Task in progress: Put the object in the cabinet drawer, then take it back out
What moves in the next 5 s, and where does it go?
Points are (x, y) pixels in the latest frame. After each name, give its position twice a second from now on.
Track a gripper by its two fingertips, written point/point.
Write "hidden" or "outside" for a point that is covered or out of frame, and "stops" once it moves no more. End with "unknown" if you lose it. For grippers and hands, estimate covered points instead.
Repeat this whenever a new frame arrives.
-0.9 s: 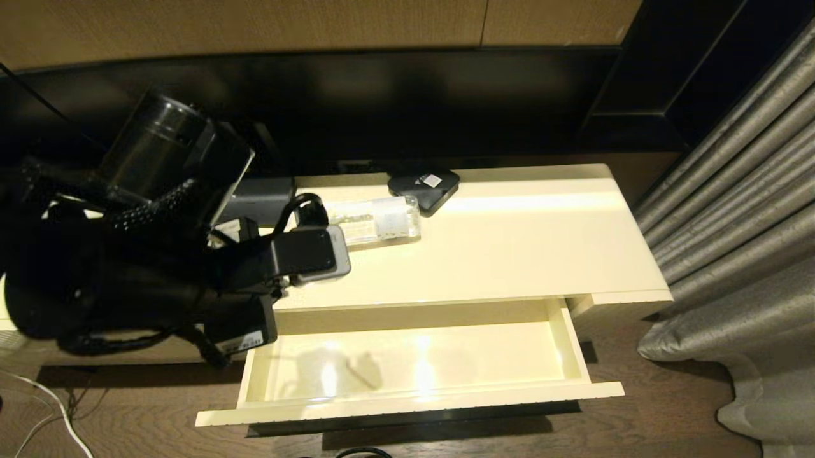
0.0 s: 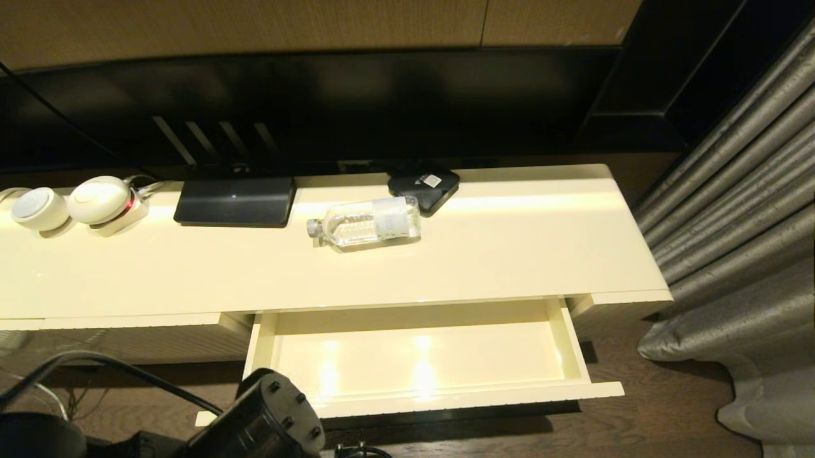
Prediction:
cream cabinet drawer: (414, 361) (414, 361) (414, 361) (414, 361) (414, 358) (414, 353) (414, 349) (413, 332) (412, 309) (411, 291) (411, 285)
robot's left gripper: outside outside outside outside (385, 444)/(386, 445) (387, 415)/(388, 416) (386, 388)/(387, 389) (386, 367)/(386, 368) (382, 341)/(383, 342) (382, 317)/(383, 317) (382, 308)/(383, 309)

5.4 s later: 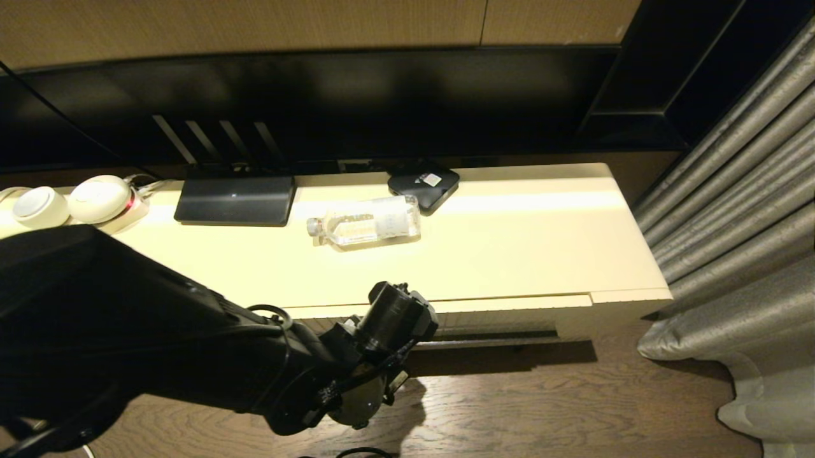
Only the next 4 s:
robot's left gripper: (371, 327)/(372, 328) (297, 338)/(299, 339) (79, 356)/(81, 356) outside outside outside outside outside outside

